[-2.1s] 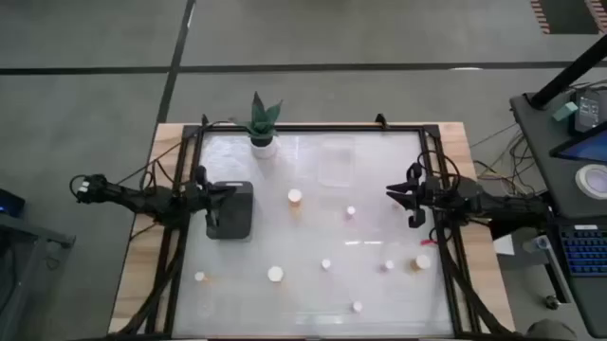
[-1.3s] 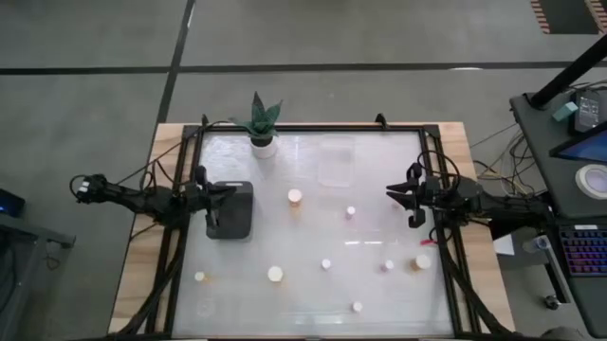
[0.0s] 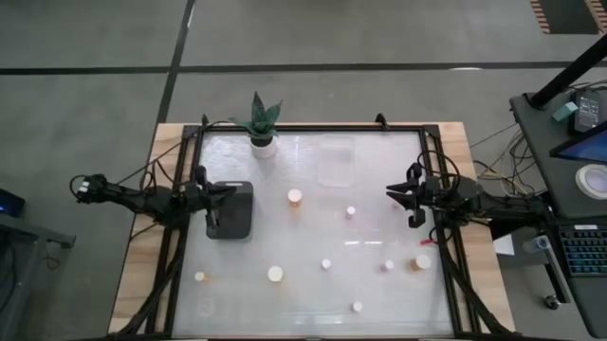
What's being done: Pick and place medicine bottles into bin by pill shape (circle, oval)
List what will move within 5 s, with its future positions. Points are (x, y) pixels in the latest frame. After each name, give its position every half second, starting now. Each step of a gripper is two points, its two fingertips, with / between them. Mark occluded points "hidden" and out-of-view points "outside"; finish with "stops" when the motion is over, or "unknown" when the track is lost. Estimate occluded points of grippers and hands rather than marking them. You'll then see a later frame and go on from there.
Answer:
robot's left gripper: (237, 190)/(237, 190) (237, 190)/(237, 190) (237, 190)/(237, 190) (238, 194)/(238, 194) (228, 185)/(228, 186) (212, 173)/(213, 173) (214, 171)/(214, 172) (222, 176)/(222, 176) (227, 179)/(227, 179) (230, 181)/(230, 181) (232, 182)/(232, 183)
robot's right gripper: (382, 195)/(382, 191) (382, 195)/(382, 191) (382, 195)/(382, 191) (383, 194)/(383, 190) (387, 173)/(388, 170) (388, 170)/(390, 167) (393, 165)/(393, 162) (384, 164)/(385, 161) (359, 163)/(361, 159) (321, 173)/(322, 169) (300, 185)/(301, 181)

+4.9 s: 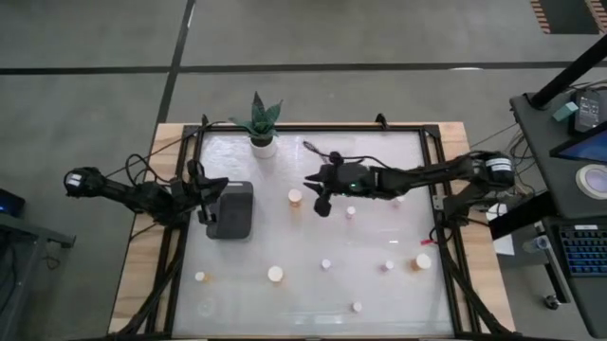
robot's right gripper: (303, 183)/(304, 179) (293, 190)/(294, 186) (291, 195)/(294, 183) (293, 205)/(298, 186) (292, 203)/(296, 188) (292, 200)/(295, 189) (294, 175)/(300, 164) (320, 142)/(330, 135) (329, 137)/(339, 133) (328, 142)/(338, 138) (329, 146)/(339, 142)

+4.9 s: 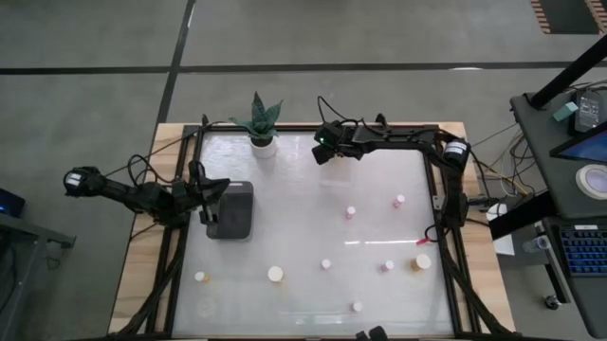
robot's left gripper: (234, 183)/(234, 183) (234, 183)/(234, 183) (234, 183)/(234, 183) (233, 183)/(233, 183) (232, 183)/(232, 184) (229, 188)/(229, 188) (237, 186)/(237, 186) (273, 201)/(273, 201) (289, 232)/(290, 232) (256, 288)/(256, 288) (205, 288)/(205, 288)
robot's right gripper: (329, 146)/(339, 141) (327, 147)/(341, 141) (323, 149)/(337, 141) (323, 184)/(334, 170) (334, 203)/(338, 185) (355, 202)/(357, 182) (362, 202)/(363, 181) (368, 197)/(370, 176) (377, 198)/(378, 176) stops

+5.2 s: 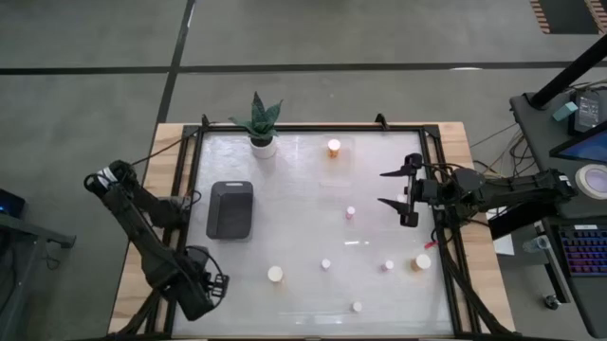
robot's left gripper: (202, 286)/(202, 286) (200, 277)/(200, 277) (197, 273)/(200, 274) (188, 276)/(202, 279) (193, 277)/(207, 280) (195, 278)/(206, 281) (196, 279)/(201, 281) (207, 287)/(213, 289) (250, 263)/(255, 266) (234, 224)/(239, 227) (226, 205)/(231, 208)

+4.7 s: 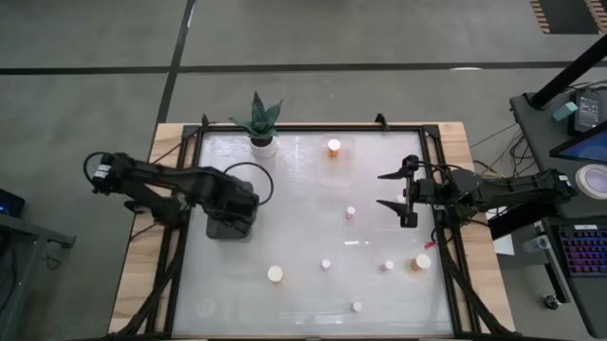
robot's left gripper: (226, 214)/(231, 217) (227, 201)/(232, 204) (234, 194)/(239, 198) (237, 192)/(241, 196) (237, 190)/(241, 194) (232, 194)/(236, 198) (236, 194)/(240, 198) (237, 198)/(241, 202) (235, 196)/(242, 203) (242, 191)/(249, 198) (287, 206)/(287, 219)

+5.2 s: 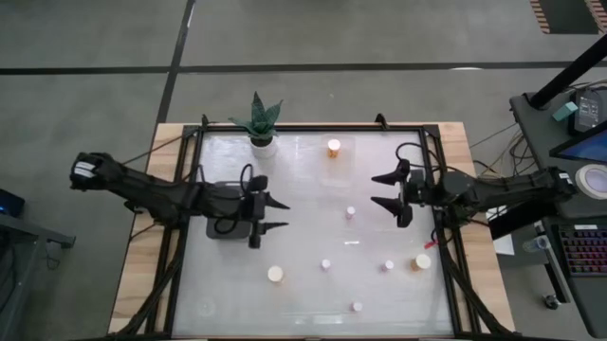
small pink pill bottle with white cap: (350, 212) (350, 212) (350, 212) (350, 212) (350, 212) (350, 212) (350, 213) (340, 209) (321, 210) (314, 211) (310, 213)
robot's left gripper: (290, 209)/(289, 222) (286, 195)/(287, 207) (285, 196)/(286, 208) (284, 196)/(286, 208) (284, 196)/(286, 208) (284, 196)/(285, 208) (284, 196)/(285, 208) (285, 195)/(287, 208) (292, 201)/(294, 213) (307, 209)/(309, 221) (309, 206)/(311, 217)
robot's right gripper: (371, 197)/(371, 179) (355, 203)/(358, 191) (367, 218)/(373, 203) (364, 222)/(366, 206) (352, 223)/(354, 209) (345, 221)/(347, 209) (345, 218)/(346, 212) (335, 213)/(336, 208) (315, 212)/(316, 206) (305, 215)/(306, 209) (305, 215)/(305, 209)

